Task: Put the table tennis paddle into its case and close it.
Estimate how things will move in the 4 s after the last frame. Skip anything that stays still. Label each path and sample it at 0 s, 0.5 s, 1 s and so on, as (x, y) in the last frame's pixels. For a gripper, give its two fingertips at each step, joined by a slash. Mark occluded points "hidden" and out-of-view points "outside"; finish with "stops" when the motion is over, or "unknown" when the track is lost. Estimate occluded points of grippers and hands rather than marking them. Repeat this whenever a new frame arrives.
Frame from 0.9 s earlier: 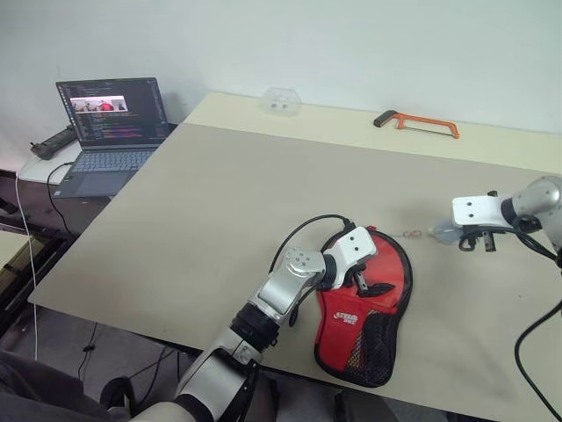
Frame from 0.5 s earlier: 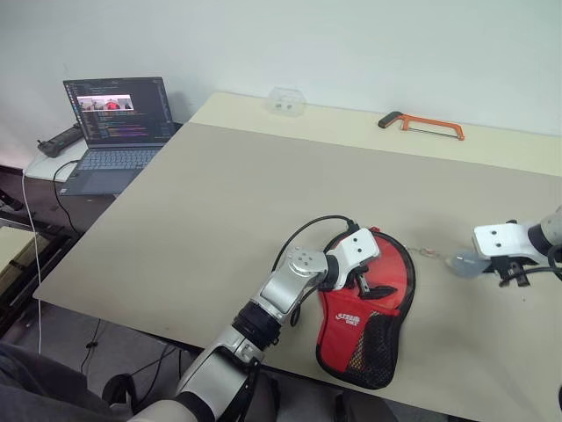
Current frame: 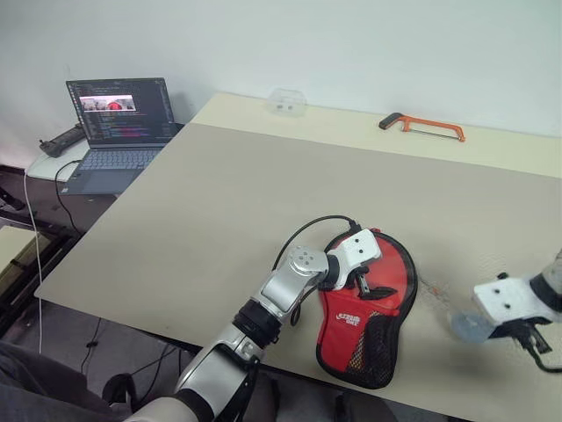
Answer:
grey-blue plush zipper charm: (474, 324) (452, 385) hidden hidden (431, 390) (446, 365) (457, 414) (412, 404) (393, 401)
red and black paddle case: (368, 305) (367, 307) (364, 307) (362, 307) (359, 305) (357, 304) stops
left gripper: (393, 288)/(398, 291) (392, 287)/(396, 290) (386, 285)/(390, 289) (381, 284)/(385, 288) (377, 281)/(381, 285) (346, 267)/(350, 277) (261, 223)/(262, 258) (224, 229)/(226, 264) (194, 230)/(198, 264)
right gripper: (469, 316)/(478, 334) (448, 376)/(460, 398) (437, 402)/(451, 415) (427, 420)/(443, 420) (423, 366)/(445, 395) (444, 286)/(471, 331) (499, 235)/(498, 273) (534, 262)/(527, 295) (549, 277)/(542, 309)

